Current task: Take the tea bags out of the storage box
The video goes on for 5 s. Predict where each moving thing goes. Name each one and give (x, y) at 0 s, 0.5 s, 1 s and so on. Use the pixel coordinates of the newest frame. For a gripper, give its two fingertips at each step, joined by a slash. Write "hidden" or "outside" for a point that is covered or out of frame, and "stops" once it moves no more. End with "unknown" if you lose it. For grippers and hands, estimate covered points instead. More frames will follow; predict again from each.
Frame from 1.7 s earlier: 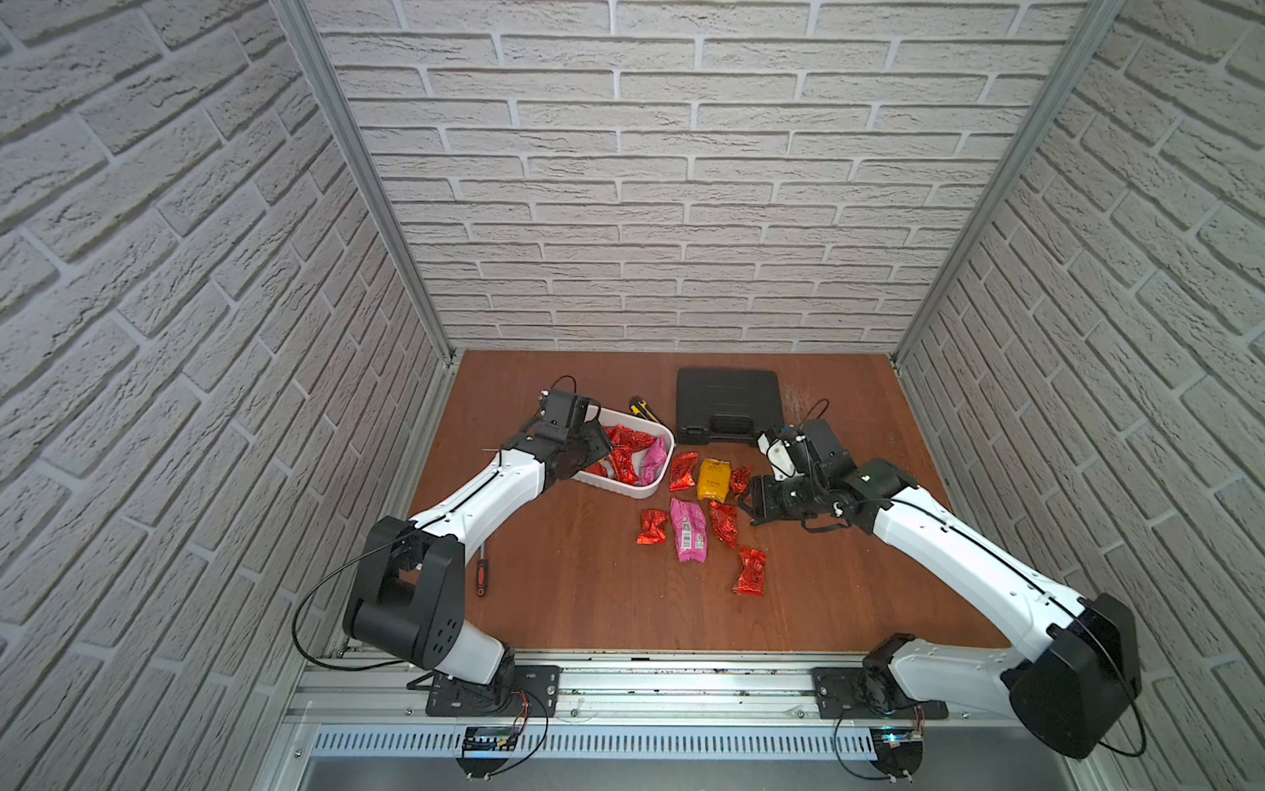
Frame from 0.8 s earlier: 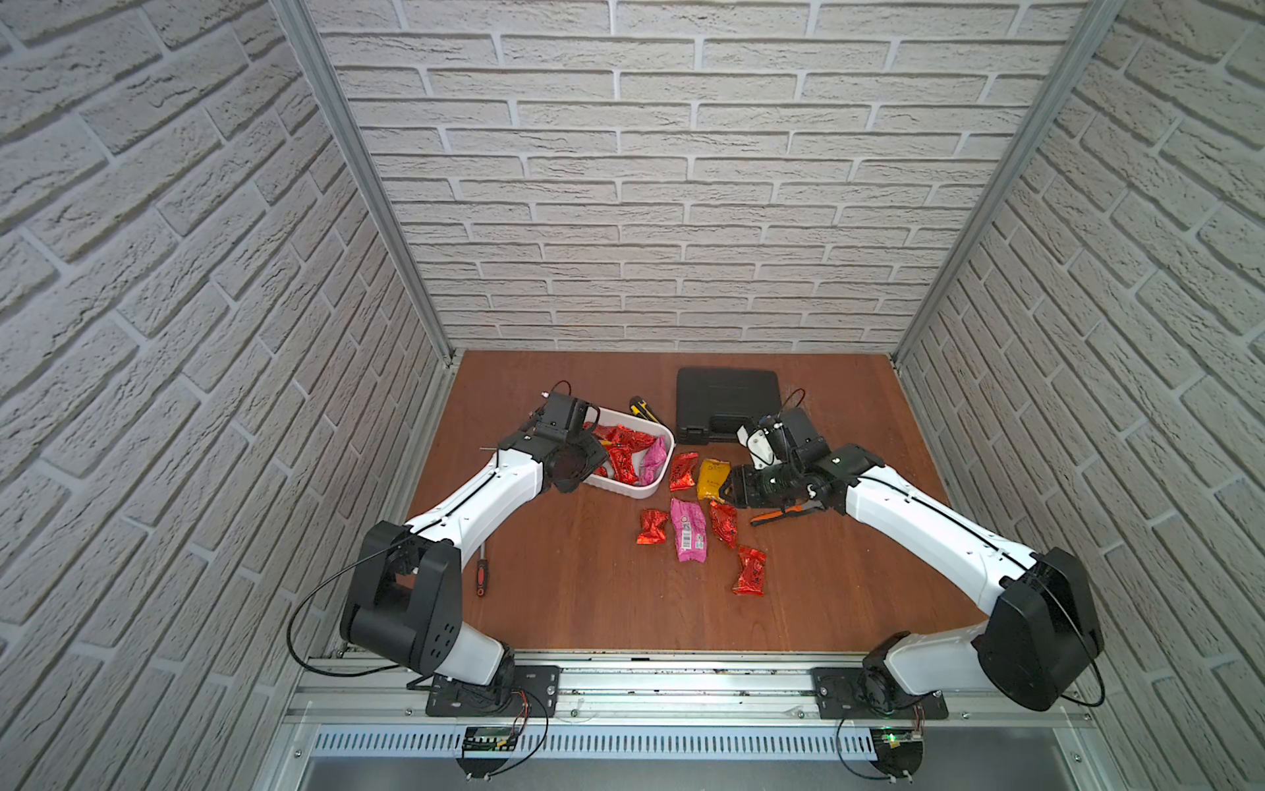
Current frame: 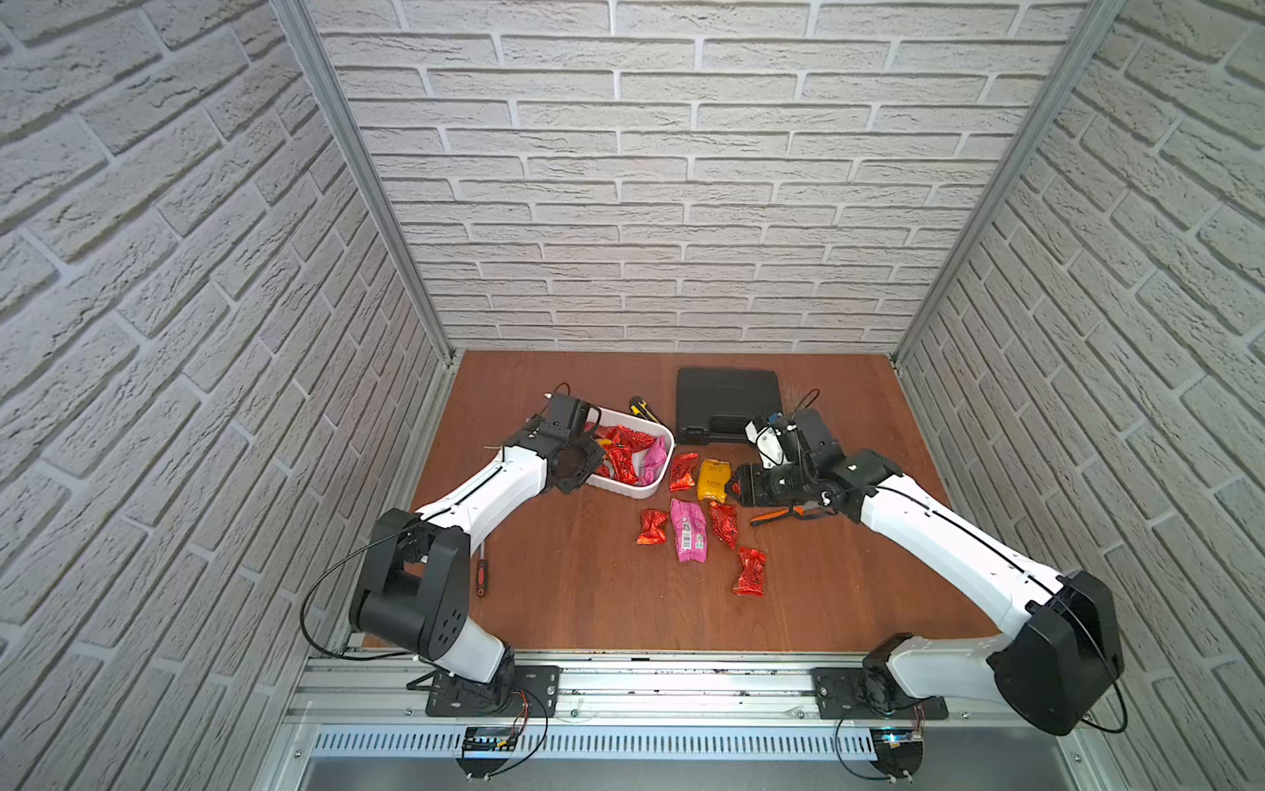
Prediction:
red tea bag: (603, 451) (599, 455) (591, 450) (587, 447) (591, 449) (595, 451) (615, 466) (635, 481) (697, 557) (719, 588) (715, 589)
robot's left gripper: (585, 470)/(594, 459) (588, 464)/(590, 462) (583, 454)/(584, 453) (580, 451)/(580, 450) (579, 446)/(580, 445) (579, 446)/(580, 445) (552, 449)/(568, 418) (509, 463)/(535, 437) (527, 495)/(551, 471) (544, 495)/(569, 474) (577, 470)/(603, 456)
robot's right gripper: (727, 489)/(749, 489) (725, 490)/(747, 490) (724, 488)/(745, 488) (640, 465)/(656, 452) (591, 471)/(607, 450) (581, 458)/(593, 444) (589, 448)/(590, 447) (634, 471)/(635, 470) (715, 574)/(717, 573) (724, 568)/(747, 566) (734, 527)/(758, 525)

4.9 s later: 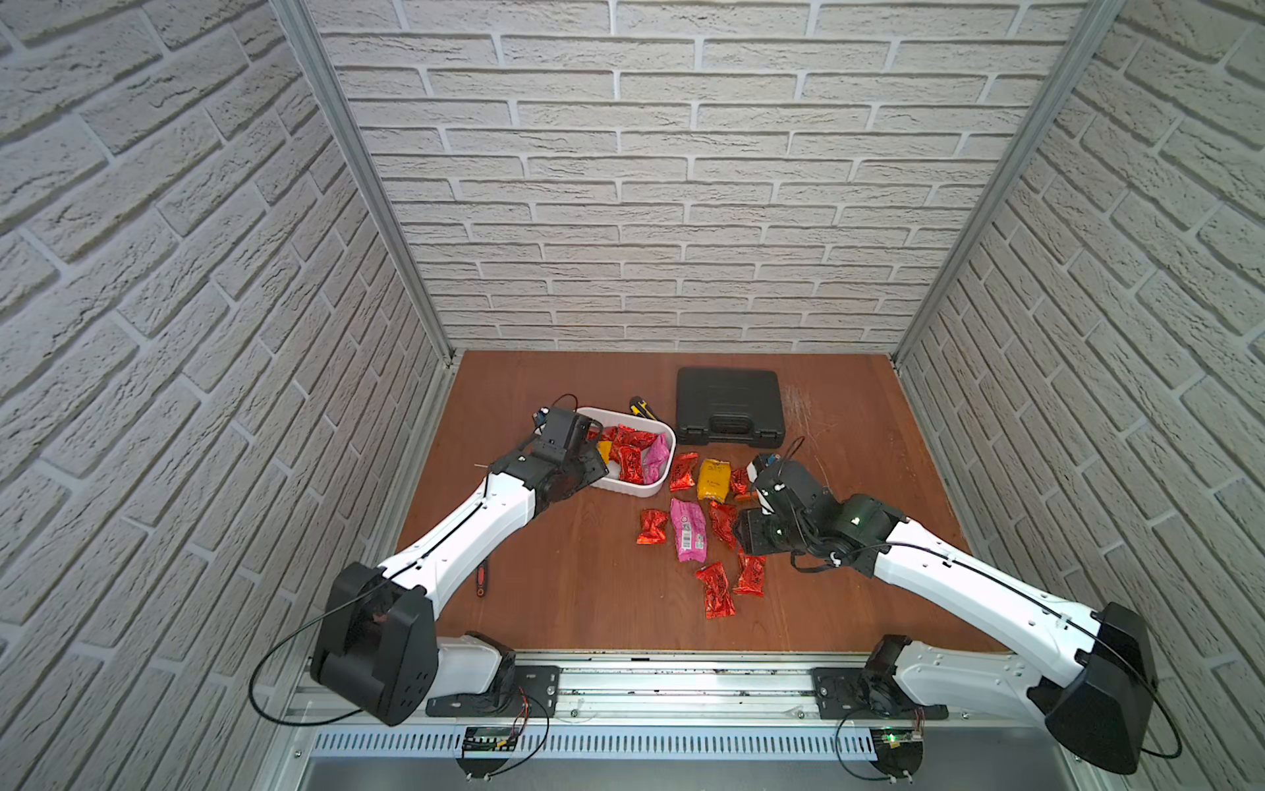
red tea bag: (629, 461) (629, 461) (630, 463) (632, 457) (642, 452) (692, 483) (779, 547) stops
robot's left gripper: (572, 476)/(598, 461) (610, 454)/(636, 448) (619, 461)/(631, 459) (624, 458)/(625, 458) (636, 436)/(636, 436) (660, 453)/(661, 453) (665, 456)/(665, 456) (662, 458)/(669, 459) (611, 452)/(634, 448) (628, 456)/(652, 455) (635, 466)/(659, 468)
robot's right gripper: (734, 530)/(758, 527) (743, 511)/(767, 510) (752, 499)/(776, 500) (749, 500)/(772, 500) (699, 476)/(717, 473) (675, 465)/(688, 461) (679, 460)/(691, 456) (681, 455)/(682, 455) (753, 505)/(754, 505) (789, 542)/(791, 542) (785, 544)/(805, 546)

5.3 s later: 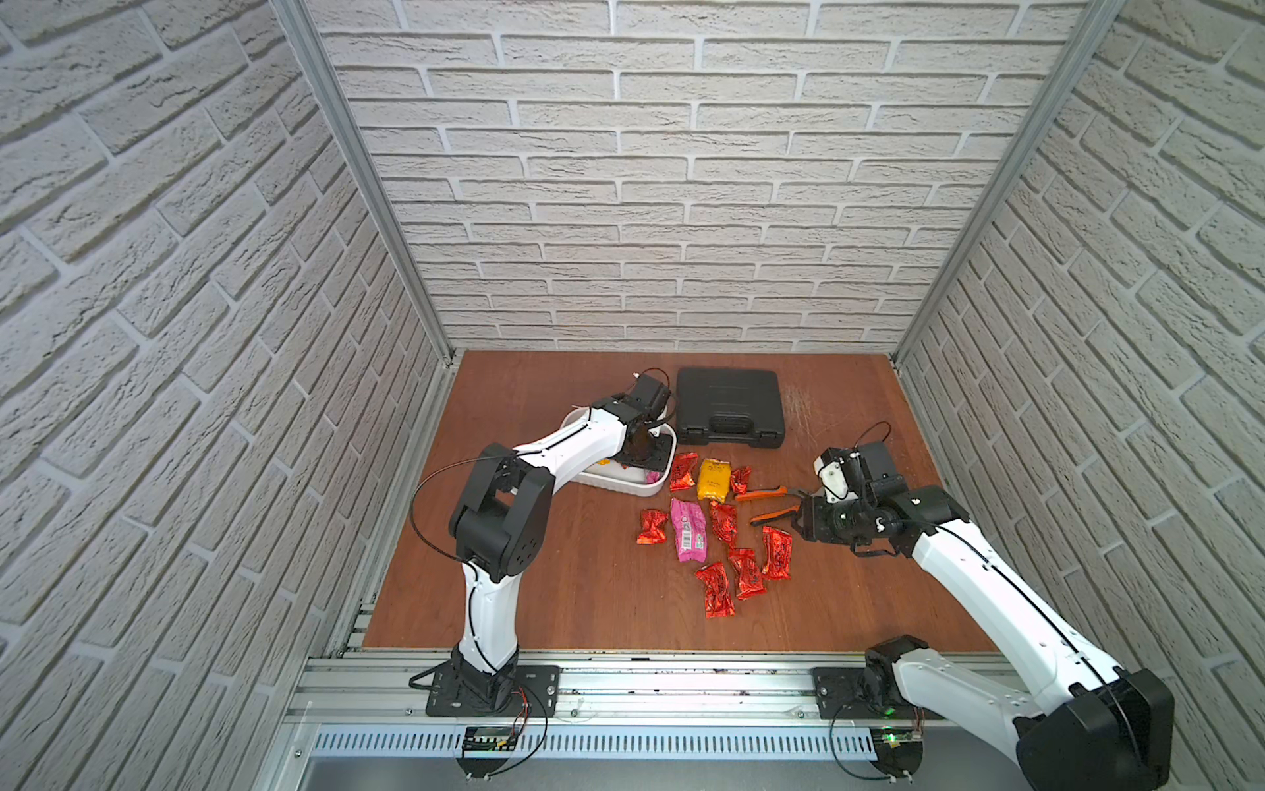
pink tea bag: (652, 463) (650, 463) (648, 463) (644, 455) (638, 461) (633, 461) (636, 464) (630, 474) (663, 530) (667, 582) (669, 591)
robot's left gripper: (643, 462)/(666, 466) (648, 461)/(663, 464) (654, 463)/(655, 463) (645, 438)/(646, 438) (627, 446)/(628, 446) (622, 453)/(623, 452) (620, 457)/(620, 456) (614, 464)/(616, 461) (532, 472)/(561, 446) (514, 491)/(545, 469) (529, 489)/(558, 468)
robot's right gripper: (792, 521)/(817, 523) (794, 524)/(818, 527) (793, 511)/(817, 515) (759, 486)/(778, 492) (664, 492)/(680, 473) (634, 488)/(647, 463) (644, 480)/(658, 452) (626, 470)/(626, 468) (663, 515)/(664, 514) (674, 575)/(675, 575) (676, 552)/(696, 538)

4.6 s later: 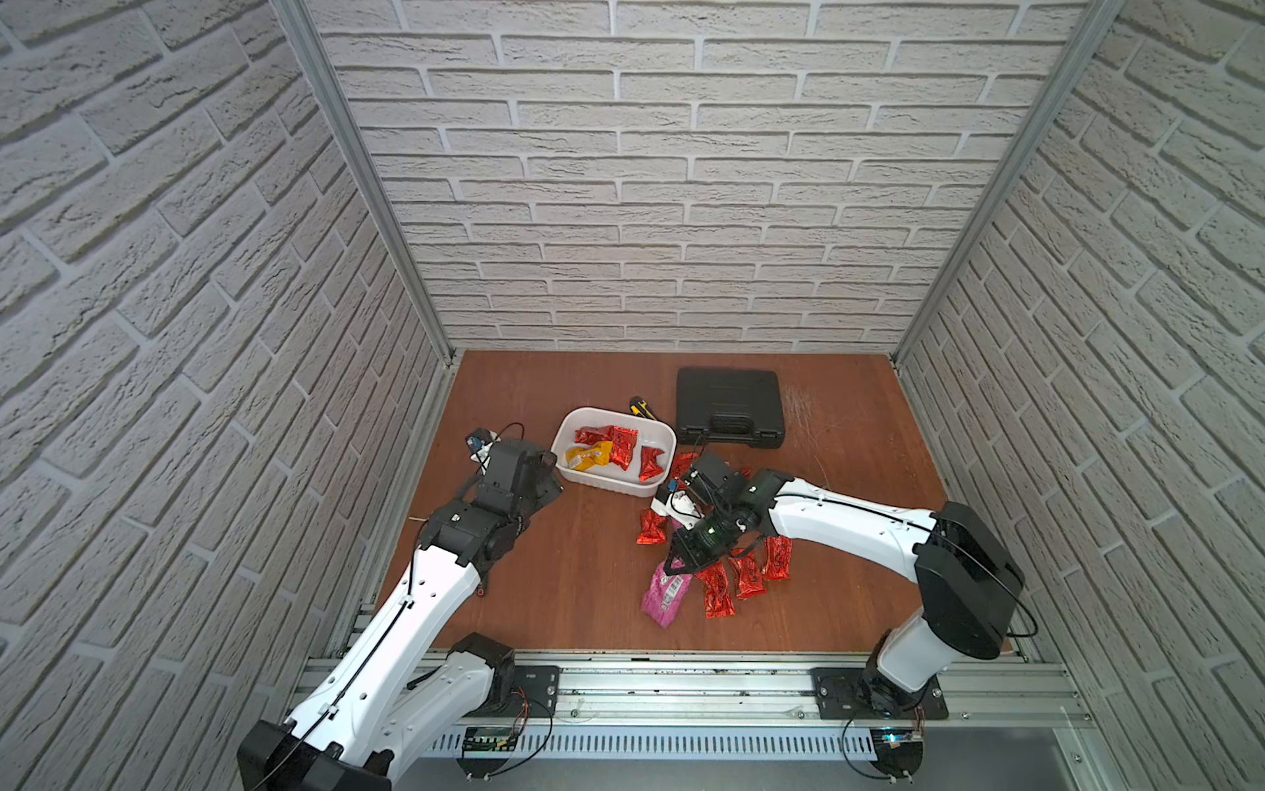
yellow tea bag: (589, 455) (589, 455) (589, 455) (589, 456) (589, 456) (588, 455) (585, 451) (583, 447) (595, 427) (609, 455) (606, 478)
robot's left gripper: (516, 491)/(547, 470) (535, 485)/(564, 465) (572, 438)/(601, 429) (577, 455)/(597, 463) (581, 441)/(597, 451) (584, 447)/(605, 461) (592, 455)/(597, 459) (594, 442)/(595, 443) (597, 418)/(598, 418) (606, 451)/(607, 450) (599, 456)/(607, 448)
robot's right gripper: (667, 573)/(671, 571) (679, 539)/(700, 524) (700, 491)/(726, 485) (713, 483)/(738, 480) (715, 481)/(740, 479) (722, 481)/(747, 479) (725, 482)/(750, 481) (727, 480)/(752, 479) (673, 471)/(699, 469) (614, 468)/(636, 465) (615, 477)/(617, 477)

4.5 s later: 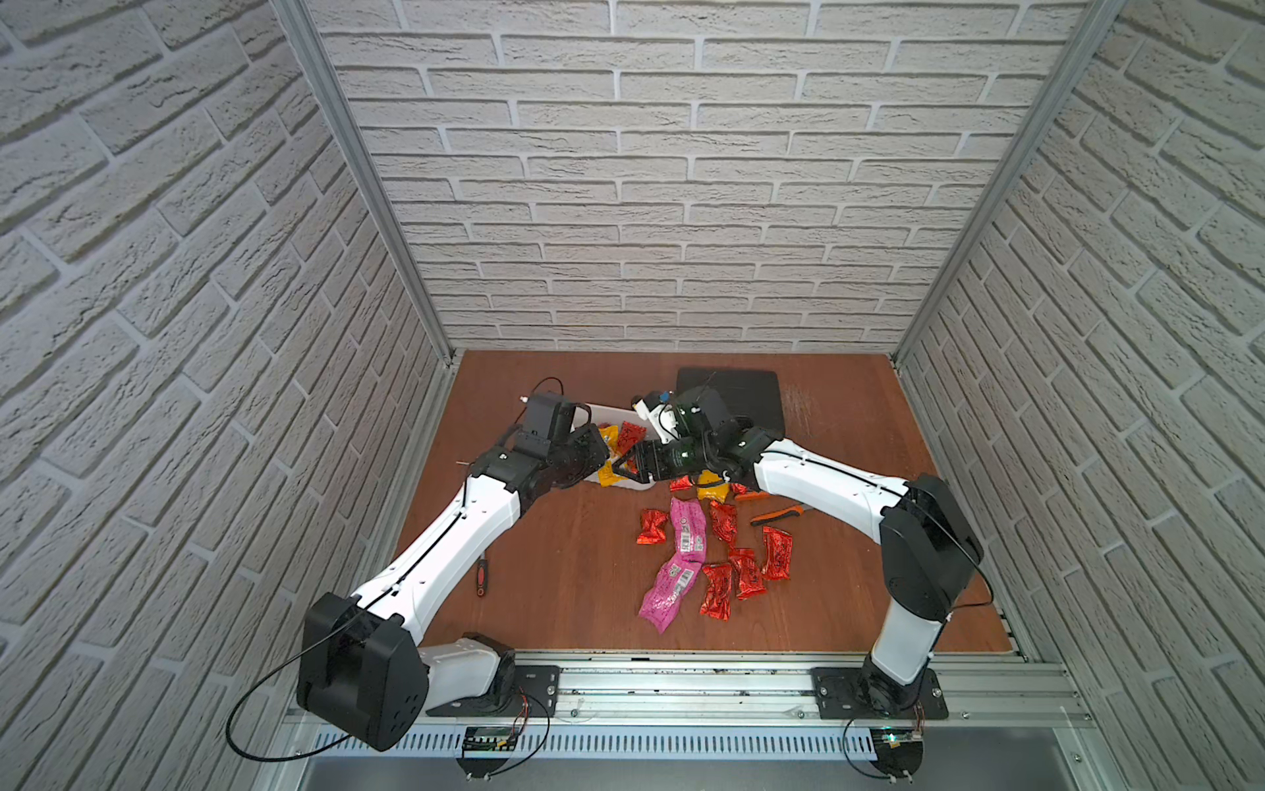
yellow tea bag: (609, 455) (606, 478) (601, 530) (613, 545) (627, 556) stops
red tea bag: hidden hidden (589, 435) (589, 435) (589, 435) (589, 435) (589, 435) (589, 435) (589, 440) (589, 453) (581, 534)
robot's left gripper: (606, 451)/(607, 450) (599, 456)/(607, 448) (511, 497)/(538, 464) (514, 515)/(541, 485) (546, 467)/(578, 453) (559, 434)/(585, 447) (578, 420)/(592, 441) (588, 429)/(592, 433) (591, 415)/(592, 416) (580, 461)/(581, 462) (582, 534)/(583, 534)
robot's right gripper: (614, 468)/(636, 465) (615, 477)/(617, 477) (617, 549)/(620, 548) (632, 577)/(643, 570) (634, 517)/(659, 500) (684, 484)/(711, 478) (696, 462)/(723, 459) (703, 454)/(729, 453) (700, 454)/(726, 454) (685, 465)/(708, 464) (668, 475)/(691, 475)

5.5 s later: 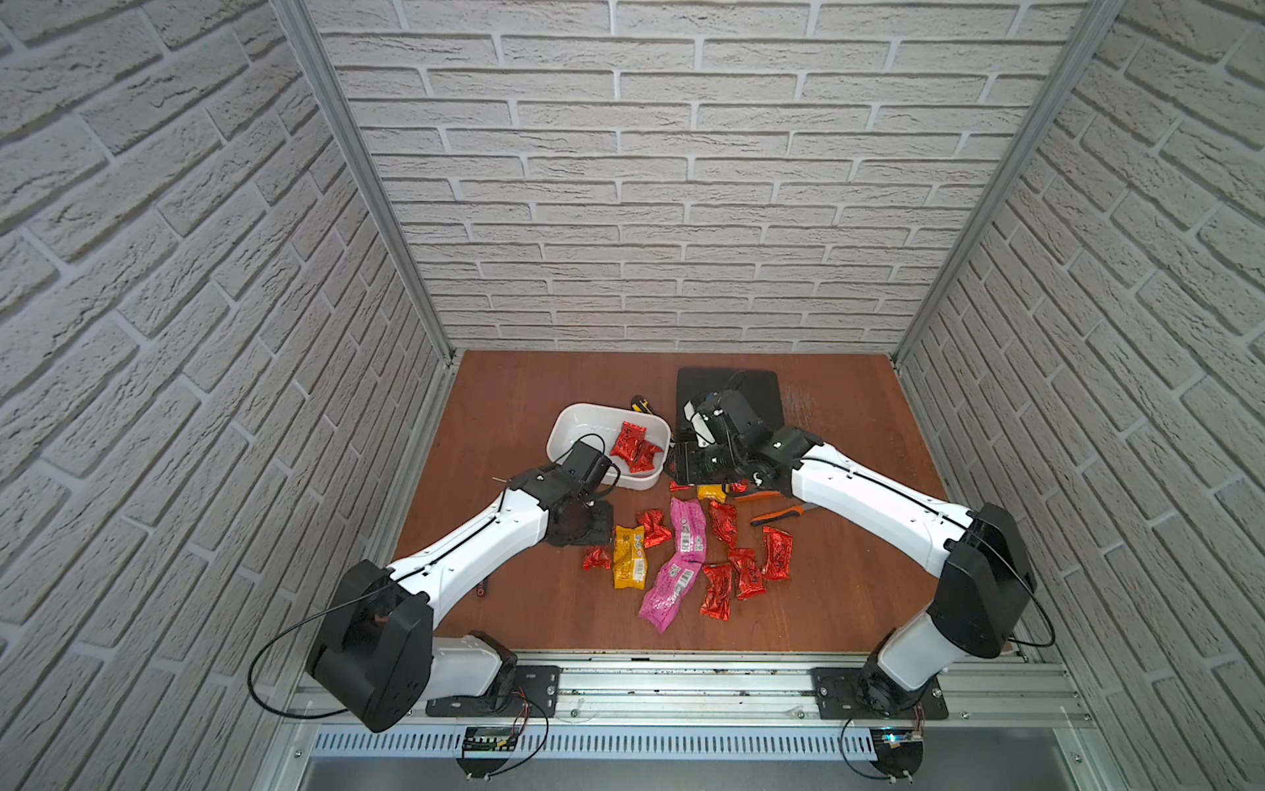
red tea bag: (644, 457) (642, 457) (640, 457) (642, 450) (643, 444) (644, 437) (719, 464) (788, 528) (810, 565) stops
robot's left gripper: (579, 534)/(609, 532) (561, 460)/(591, 449) (537, 453)/(564, 439) (535, 454)/(561, 439) (535, 454)/(561, 439) (534, 451)/(560, 437) (555, 449)/(581, 438) (588, 436)/(613, 428) (593, 441)/(617, 433) (596, 435)/(621, 429) (612, 438)/(615, 437)
robot's right gripper: (664, 468)/(689, 467) (641, 440)/(665, 441) (629, 443)/(650, 446) (632, 451)/(646, 452) (638, 452)/(639, 452) (642, 433)/(643, 434) (707, 454)/(708, 454) (804, 528)/(805, 529) (809, 568)/(811, 569) (797, 521)/(832, 531) (787, 510)/(823, 518)

